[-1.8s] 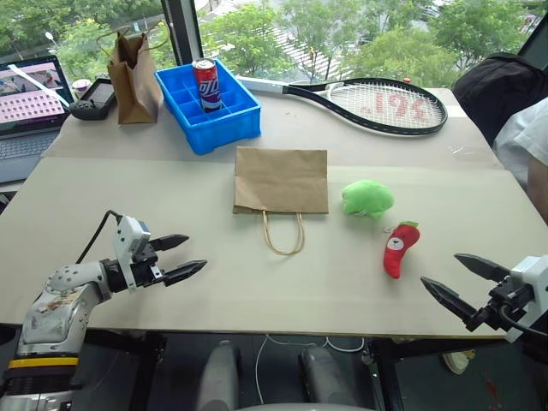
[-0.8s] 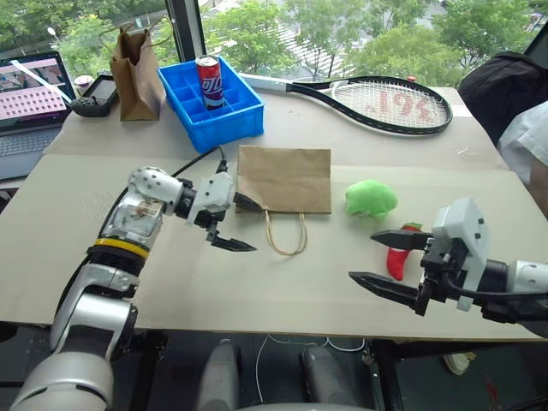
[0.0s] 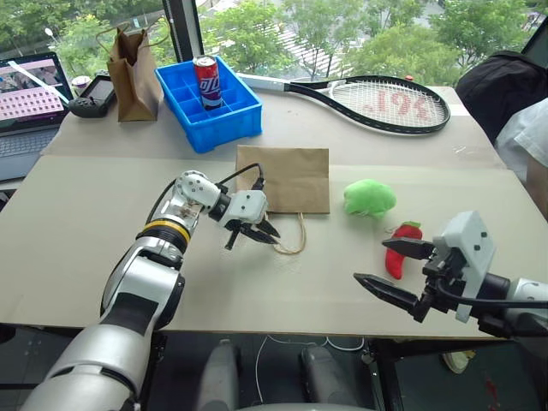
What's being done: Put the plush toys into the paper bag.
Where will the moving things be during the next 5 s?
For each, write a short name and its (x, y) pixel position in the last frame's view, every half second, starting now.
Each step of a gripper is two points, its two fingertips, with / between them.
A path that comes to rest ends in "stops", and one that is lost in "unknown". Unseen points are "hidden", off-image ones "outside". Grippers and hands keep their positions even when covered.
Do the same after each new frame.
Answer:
brown paper bag: (283, 182) (288, 187) (294, 208) (296, 215) (291, 203) (288, 198) (279, 195) (284, 200) (291, 205) stops
red chili plush toy: (400, 248) (400, 248) (400, 248) (400, 248) (400, 248) (400, 248) (400, 248) (403, 246) (411, 224) (394, 194) (351, 211)
left gripper: (281, 237)/(278, 243) (295, 197)/(296, 201) (313, 185)/(314, 189) (327, 162)/(328, 165) (329, 108)/(329, 112) (328, 98)/(328, 102) (311, 130)/(311, 134) (320, 137)/(320, 140) (332, 134)/(332, 138) (340, 131)/(340, 135) (343, 127)/(343, 131)
right gripper: (381, 243)/(353, 274) (358, 249)/(330, 278) (336, 233)/(325, 243) (313, 230)/(308, 233) (300, 235)/(295, 238) (302, 235)/(297, 239) (352, 202)/(327, 220) (393, 230)/(368, 241) (424, 237)/(409, 242) (417, 204)/(413, 211) (371, 212)/(369, 218)

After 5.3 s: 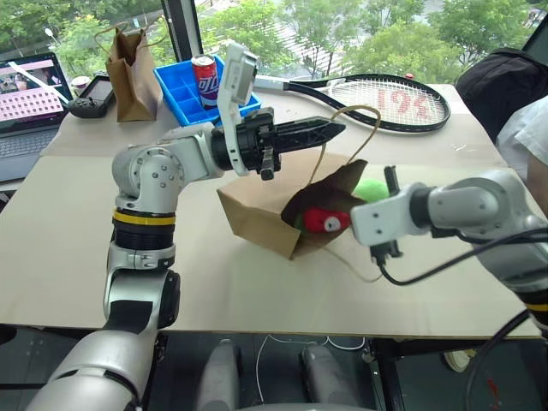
brown paper bag: (293, 204) (292, 212) (287, 222) (288, 225) (287, 223) (287, 223) (285, 219) (288, 222) stops
red chili plush toy: (325, 221) (313, 210) (308, 217) hidden hidden (308, 216) hidden hidden (310, 211) (313, 208) hidden
green plush toy: (369, 198) hidden hidden (369, 198) (371, 195) (374, 192) (342, 213) (320, 231) (309, 231) stops
left gripper: (345, 125)/(345, 128) (341, 137)/(341, 140) (336, 151)/(336, 154) (337, 159)/(337, 162) (339, 158)/(339, 161) (340, 156)/(340, 159) (343, 152)/(343, 155) stops
right gripper: (344, 217)/(343, 223) (335, 197)/(325, 217) (345, 190)/(325, 220) (391, 176)/(365, 192) (386, 183)/(366, 196) (387, 182)/(375, 193) (350, 204)/(342, 211) (323, 224)/(316, 228) (324, 220)/(312, 229) (349, 198)/(321, 218) (401, 249)/(373, 269)

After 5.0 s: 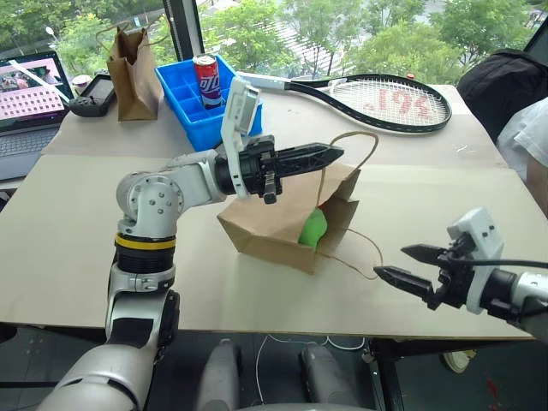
brown paper bag: (290, 218) (289, 216) (295, 200) (300, 193) (286, 205) (287, 204) (289, 204) (292, 204) (298, 200) (313, 195) (306, 236)
red chili plush toy: hidden hidden hidden (315, 183) (305, 196) (304, 198) hidden hidden hidden hidden hidden
green plush toy: (309, 229) (309, 226) (307, 216) hidden (285, 214) (287, 215) (288, 214) hidden hidden hidden hidden
left gripper: (344, 150)/(344, 153) (340, 148)/(340, 152) (313, 125)/(313, 128) (278, 111)/(279, 114) (255, 122)/(260, 130) (232, 142)/(240, 165) (244, 198)/(246, 224) (263, 201)/(264, 215) (277, 198)/(277, 202) (272, 184)/(272, 187) (266, 218)/(265, 220)
right gripper: (401, 249)/(373, 269) (369, 258)/(352, 276) (363, 195)/(359, 199) (354, 147)/(350, 152) (367, 143)/(354, 161) (387, 140)/(370, 165) (340, 212)/(336, 218) (305, 215)/(302, 219) (293, 225)/(290, 228) (364, 260)/(361, 262) (392, 265)/(390, 268)

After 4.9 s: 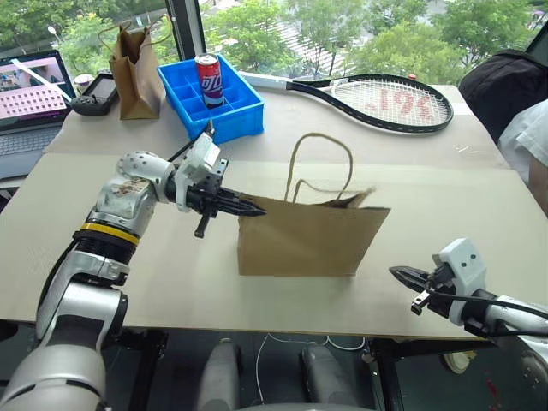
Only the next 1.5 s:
left gripper: (266, 212)/(265, 214) (240, 213)/(244, 223) (207, 207)/(218, 226) (190, 217)/(207, 241)
right gripper: (391, 267)/(389, 270) (396, 261)/(393, 264) (401, 256)/(398, 258) (402, 246)/(399, 248)

